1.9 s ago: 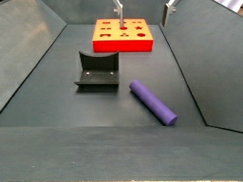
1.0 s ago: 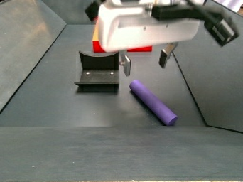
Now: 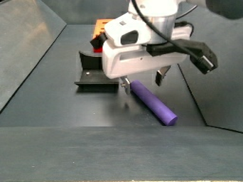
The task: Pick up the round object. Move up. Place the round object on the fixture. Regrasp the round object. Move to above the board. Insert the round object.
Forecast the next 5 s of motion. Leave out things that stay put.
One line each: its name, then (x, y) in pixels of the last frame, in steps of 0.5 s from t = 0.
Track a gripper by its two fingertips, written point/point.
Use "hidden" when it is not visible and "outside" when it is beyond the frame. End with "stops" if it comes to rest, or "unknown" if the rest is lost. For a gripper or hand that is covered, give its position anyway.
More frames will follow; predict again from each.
purple cylinder: (152, 102) (153, 101) (153, 100) (151, 99) (150, 96) (154, 82) (159, 68) (159, 53) (141, 47) (122, 41) (102, 19)
gripper: (129, 92)/(155, 84) (130, 98)/(155, 90) (138, 95)/(149, 92) (136, 94)/(148, 90) (135, 91)/(147, 88) (137, 79)/(149, 75) (138, 64)/(151, 61) (140, 45)/(155, 43) (134, 34)/(148, 33) (114, 37)/(127, 38) (96, 16)/(110, 17)

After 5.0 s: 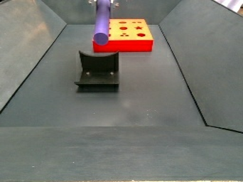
purple cylinder: (102, 19) (99, 21) (101, 21) (101, 23) (102, 37) (101, 49) (100, 57) stops
gripper: (96, 16)/(110, 17) (92, 13)/(106, 14) (93, 11)/(107, 11) (93, 10)/(107, 9) (94, 25)/(107, 25) (95, 43)/(107, 42) (86, 35)/(113, 34) (82, 12)/(112, 11) outside stops

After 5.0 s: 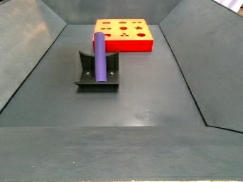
purple cylinder: (100, 57) (100, 57) (100, 57) (100, 57) (100, 57) (100, 57) (100, 57) (98, 57) (98, 37) (96, 18) (107, 5)
gripper: outside outside outside outside outside (82, 15)/(112, 12) (84, 36)/(112, 34) (93, 48)/(105, 47) (92, 29)/(105, 30) outside/(105, 1) outside

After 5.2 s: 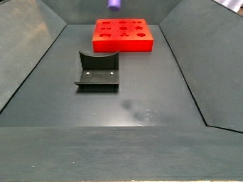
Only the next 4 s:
purple cylinder: (114, 2) hidden hidden hidden (131, 3) (126, 7) (124, 10) (123, 14) (122, 19)
gripper: outside outside outside outside outside outside outside (117, 2)/(126, 3) (117, 11)/(126, 12)

